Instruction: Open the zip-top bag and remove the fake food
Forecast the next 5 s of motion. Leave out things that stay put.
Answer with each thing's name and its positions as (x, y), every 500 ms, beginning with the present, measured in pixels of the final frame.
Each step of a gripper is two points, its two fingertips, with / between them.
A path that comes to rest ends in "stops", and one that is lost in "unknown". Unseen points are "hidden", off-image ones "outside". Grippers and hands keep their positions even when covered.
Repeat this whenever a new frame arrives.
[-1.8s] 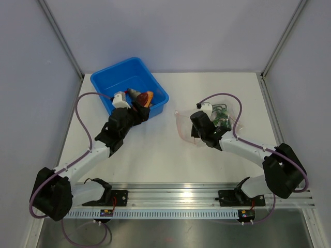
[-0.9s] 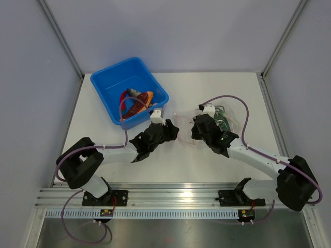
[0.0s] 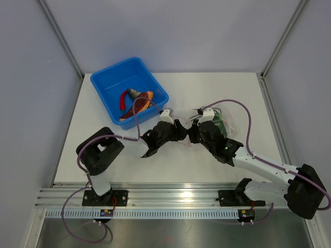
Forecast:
clear zip-top bag: (206, 126) (204, 129) (204, 131) (205, 131) (205, 131) (204, 130) (203, 129) (202, 129) (200, 130) (198, 131) (197, 131)
green chili pepper: (214, 127) hidden (208, 129) (208, 129) (208, 129) (208, 130) (206, 131) (205, 131) stops
dark green cucumber: (221, 126) hidden (220, 127) (220, 127) (219, 127) (218, 128) (216, 128) (214, 128) stops
green onion: (206, 117) (204, 119) (203, 119) (202, 119) (202, 119) (203, 120) (202, 120) (200, 120) (197, 121) stops
robot's left gripper: (182, 131)/(188, 131) (183, 130)/(191, 129) (180, 133)/(188, 132) (178, 134)/(185, 133) (177, 134)/(185, 133) (182, 136)/(190, 135) (187, 136)/(194, 134) (188, 136)/(194, 134) (189, 131)/(193, 130) (177, 141)/(181, 140) (170, 144)/(174, 142)
robot's right gripper: (188, 131)/(189, 130) (188, 124)/(202, 124) (212, 107)/(227, 112) (224, 113)/(236, 120) (224, 119)/(225, 120) (222, 117)/(222, 117) (218, 120)/(218, 120) stops

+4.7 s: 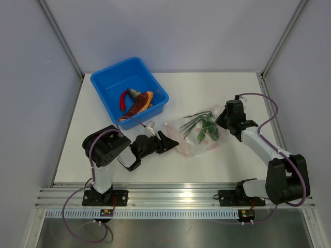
robot's left gripper: (174, 144)/(178, 142) (170, 139)/(175, 138) (174, 127)/(179, 126) (172, 134)/(178, 132) (171, 135)/(177, 133) (177, 134)/(180, 133) (180, 131)/(180, 131) (173, 132)/(173, 132) (175, 126)/(175, 126) (171, 128)/(171, 128) (168, 129)/(171, 127)
robot's right gripper: (217, 120)/(217, 120) (217, 120)/(217, 120) (217, 120)/(217, 120) (217, 120)/(217, 120) (217, 120)/(217, 120) (217, 120)/(217, 120) (218, 120)/(218, 120) (223, 123)/(223, 123) stops

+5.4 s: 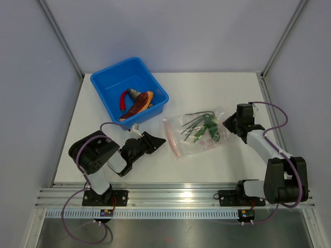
clear zip-top bag: (196, 132) (196, 132) (196, 132) (196, 132) (197, 132) (198, 131) (198, 131) (200, 129) stops
green chili pepper: (201, 132) (201, 132) (201, 132) (200, 132) (197, 132) (194, 131) (194, 131) (195, 131) stops
dark green cucumber: (213, 130) (213, 130) (213, 130) (213, 130) (210, 130) (206, 130) stops
robot's left gripper: (163, 141)/(165, 139) (170, 141)/(171, 141) (176, 137)/(178, 136) (181, 137)/(184, 134) (187, 135)/(190, 133) (188, 137)/(192, 135) (189, 138)/(192, 136) (189, 137)/(194, 136) (192, 135)/(199, 134) (193, 136)/(199, 135) (192, 133)/(200, 133)
robot's right gripper: (224, 123)/(224, 123) (224, 123)/(224, 123) (224, 123)/(224, 123) (223, 124)/(223, 124) (217, 126)/(217, 126) (214, 126)/(214, 126) (215, 124)/(215, 124) (214, 124)/(214, 124) (209, 126)/(209, 126) stops

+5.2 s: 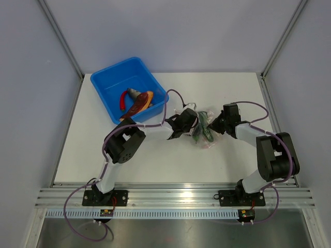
clear zip-top bag: (202, 128) (202, 129) (202, 130) (202, 130) (201, 130) (199, 130) (198, 130) (197, 130) (197, 129) (196, 131) (194, 135)
green chili pepper: (197, 133) (193, 134) (189, 134) (187, 131) (181, 130) (176, 129) (175, 129) (175, 126) (175, 123) (168, 128) (164, 138)
green onion: (198, 119) (197, 119) (196, 118) (195, 118) (195, 120) (194, 121) (193, 121) (193, 121) (193, 119) (193, 121) (191, 126)
robot's left gripper: (194, 132)/(199, 133) (189, 136)/(194, 136) (186, 138)/(191, 138) (186, 133)/(190, 133) (178, 132)/(182, 132) (175, 132)/(180, 132) (175, 134)/(179, 134) (178, 125)/(181, 125) (175, 127)/(179, 127) (168, 128)/(172, 128) (161, 141)/(165, 141)
robot's right gripper: (209, 126)/(209, 126) (214, 126)/(214, 126) (219, 126)/(219, 126) (220, 127)/(220, 127) (221, 127)/(221, 127) (221, 127)/(221, 127) (221, 127)/(221, 127) stops

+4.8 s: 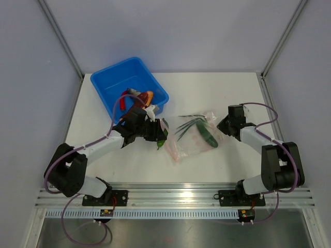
green chili pepper: (163, 136) (165, 143) (162, 144) (155, 132) (141, 108) (132, 98) hidden hidden (118, 110) stops
robot's left gripper: (162, 137)/(166, 138) (163, 145)/(166, 146) (163, 153)/(166, 154) (150, 142)/(155, 143) (143, 106)/(147, 105) (122, 97)/(126, 94) (119, 95)/(126, 91) (129, 110)/(137, 107) (149, 131)/(155, 130) (158, 139)/(164, 139) (161, 145)/(165, 144)

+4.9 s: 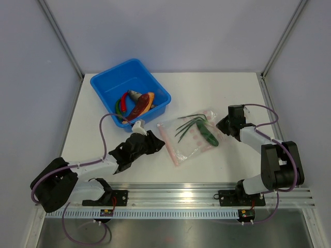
dark green cucumber: (207, 133) (207, 133) (206, 134) (206, 134) (204, 134) (202, 134) (203, 135) (204, 134) (198, 135) (193, 136) (191, 136)
robot's left gripper: (159, 144)/(164, 143) (165, 146)/(167, 145) (174, 152)/(176, 151) (180, 146)/(184, 144) (184, 138)/(188, 136) (189, 138)/(194, 136) stops
robot's right gripper: (218, 126)/(218, 126) (218, 126)/(218, 126) (217, 126)/(217, 126) (216, 126)/(216, 126) (213, 125)/(213, 125) (210, 129)/(210, 129) (209, 125)/(214, 129) (212, 125)/(218, 129) (203, 134)/(208, 137) (197, 134)/(201, 137) (198, 136)/(199, 136)

